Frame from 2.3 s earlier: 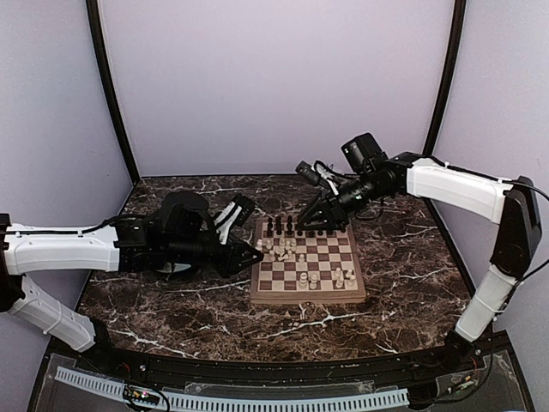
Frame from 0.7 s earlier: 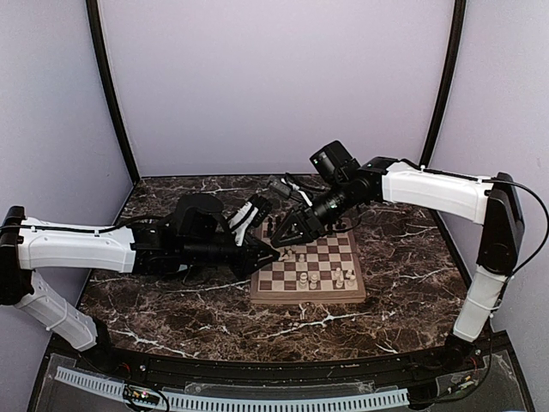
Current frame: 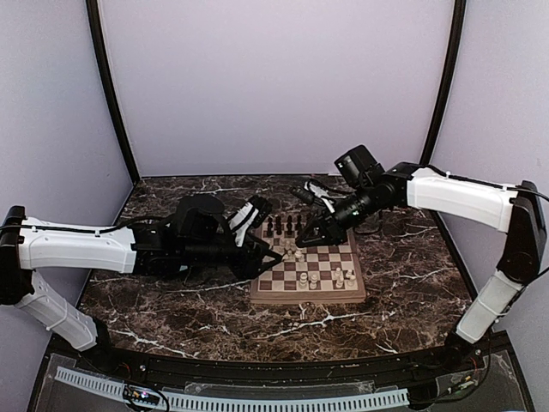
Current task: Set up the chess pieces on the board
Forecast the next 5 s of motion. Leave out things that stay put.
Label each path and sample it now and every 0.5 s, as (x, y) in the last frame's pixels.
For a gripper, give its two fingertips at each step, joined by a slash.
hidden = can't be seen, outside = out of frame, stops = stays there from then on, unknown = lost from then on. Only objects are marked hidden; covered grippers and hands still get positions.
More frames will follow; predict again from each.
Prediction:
white bishop: (298, 252) (331, 275) (327, 280) stops
robot's left gripper: (269, 247)/(281, 259) (262, 248)/(275, 260) (258, 246)/(271, 258) (257, 245)/(270, 257) (255, 247)/(269, 259) (255, 247)/(269, 259) (254, 247)/(268, 259) (258, 231)/(272, 236) (264, 248)/(278, 251) stops
robot's right gripper: (298, 244)/(299, 242) (329, 271)/(330, 267) (326, 278)/(326, 273) (324, 281)/(325, 275) (324, 284)/(325, 277) (325, 283)/(325, 277) (325, 283)/(326, 276) (330, 262)/(330, 252) (346, 259)/(348, 248) stops

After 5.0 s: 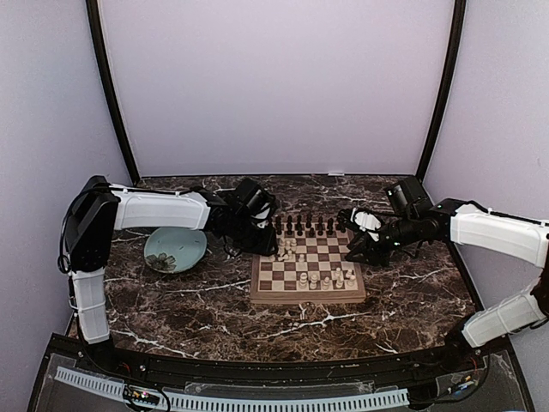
white rook: (272, 256) (269, 256) (267, 258) (266, 271) (265, 280) stops
robot's left gripper: (267, 250)/(277, 251) (268, 254)/(275, 255) (260, 254)/(266, 255) (266, 272)/(271, 274) (264, 278)/(269, 280) (262, 280)/(270, 284) (260, 278)/(272, 284) (257, 228)/(268, 231) (265, 230)/(274, 232) (263, 236)/(272, 238) (266, 237)/(274, 238)

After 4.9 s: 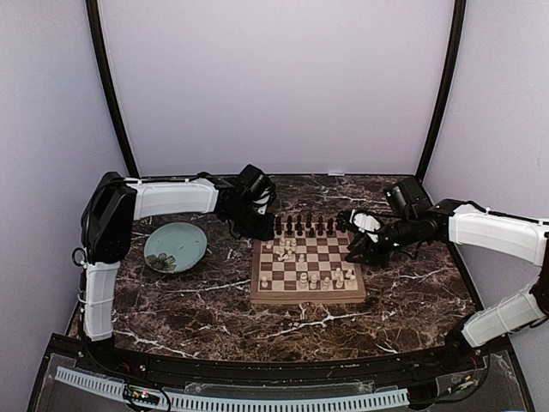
white pawn: (269, 245) (268, 245) (267, 247) (265, 257) (264, 267) (264, 272) stops
robot's left gripper: (265, 237)/(273, 238) (265, 240)/(274, 242) (266, 242)/(270, 243) (271, 249)/(274, 250) (262, 266)/(265, 267) (264, 268)/(268, 270) (264, 269)/(270, 271) (264, 254)/(276, 258) (240, 191)/(253, 194) (233, 204)/(246, 207) (235, 202)/(248, 204)
robot's right gripper: (347, 259)/(349, 249) (347, 259)/(349, 249) (347, 259)/(349, 249) (347, 259)/(349, 249) (347, 260)/(349, 250) (347, 260)/(349, 250) (347, 260)/(349, 250) (345, 256)/(347, 246) (313, 246)/(316, 237) (303, 258)/(307, 248) (301, 259)/(303, 252)

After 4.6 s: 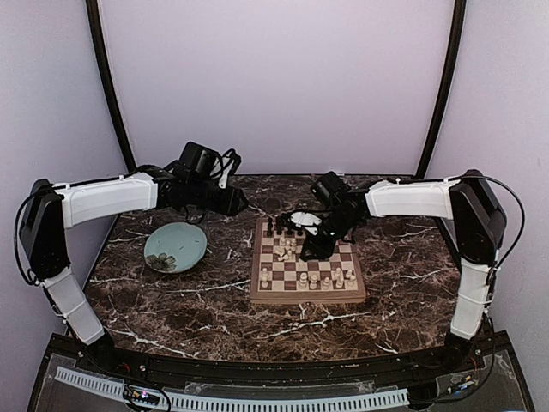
white pawn: (301, 257) (301, 257) (306, 261) (315, 267) (325, 273) stops
robot's right gripper: (302, 258)/(306, 249) (299, 259)/(301, 254) (309, 256)/(310, 253) (321, 271)/(322, 268) (323, 272)/(324, 269) (323, 275)/(324, 271) (323, 276)/(325, 269) (301, 247)/(303, 240) (289, 243)/(293, 237) (289, 241)/(293, 235) (289, 238)/(293, 232)

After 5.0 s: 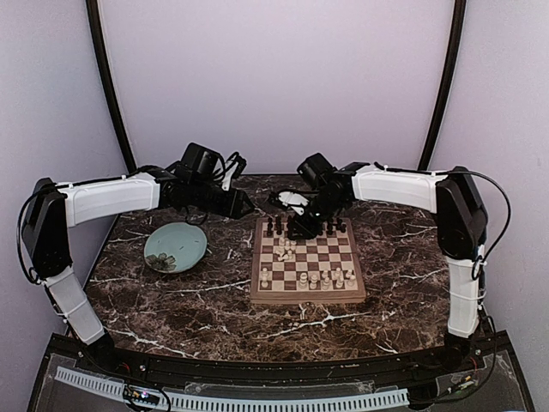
white bishop: (293, 242) (294, 244) (295, 245) (301, 245) (289, 263) (288, 279) (291, 283) stops
robot's right gripper: (289, 238)/(293, 232) (292, 244)/(295, 238) (295, 242)/(297, 239) (306, 235)/(307, 232) (287, 263)/(288, 259) (286, 277)/(287, 273) (290, 283)/(290, 279) (290, 283)/(290, 279) (289, 284)/(290, 278) (289, 283)/(290, 274) (299, 270)/(301, 259)

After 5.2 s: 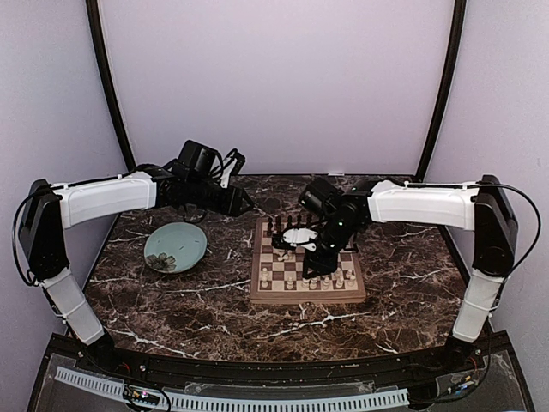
robot's left gripper: (241, 203)/(253, 206) (241, 203)/(253, 206) (241, 203)/(253, 206) (241, 203)/(253, 206) (241, 203)/(253, 206) (264, 219)/(275, 223) (280, 238)/(292, 243) (276, 235)/(286, 239) (277, 240)/(283, 242) (277, 236)/(283, 238) (280, 234)/(283, 235)
robot's right gripper: (305, 277)/(307, 266) (305, 278)/(306, 273) (303, 278)/(304, 274) (303, 277)/(303, 272) (300, 275)/(302, 266) (348, 227)/(352, 220) (360, 235)/(364, 228) (358, 235)/(362, 229) stops

